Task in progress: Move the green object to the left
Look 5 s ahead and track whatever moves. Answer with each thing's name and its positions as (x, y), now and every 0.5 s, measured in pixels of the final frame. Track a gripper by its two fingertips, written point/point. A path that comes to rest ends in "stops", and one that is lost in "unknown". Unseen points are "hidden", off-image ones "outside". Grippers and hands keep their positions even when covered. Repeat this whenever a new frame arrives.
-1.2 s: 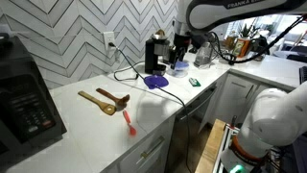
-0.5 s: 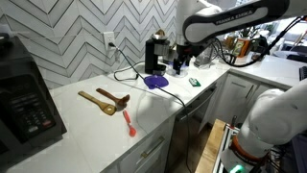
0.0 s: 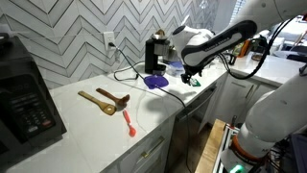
small green and white packet: (194, 82) (194, 82) (194, 82) (194, 82) (194, 82) (194, 82) (195, 83) (193, 78) (191, 72) (185, 67) (178, 73)
gripper: (200, 76)/(190, 84) (202, 78)/(192, 86) (203, 77)/(192, 85) (202, 77)/(192, 85) (199, 79)/(192, 84) (197, 81)/(192, 85) (195, 83)/(194, 84) (195, 81)/(194, 81) (192, 69)/(191, 70) (186, 63)/(185, 63) (179, 70)/(179, 69)

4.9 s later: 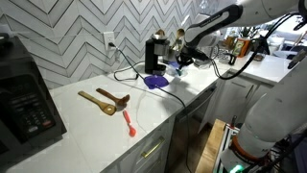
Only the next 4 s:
small green and white packet: (179, 72) (176, 83) stops
gripper: (180, 69)/(179, 69) (176, 68)/(176, 68) (184, 69)/(183, 69) (195, 71)/(194, 71) (200, 75)/(199, 75) (197, 79)/(195, 80) (198, 74)/(191, 79) (199, 71)/(189, 77) (202, 66)/(192, 70)

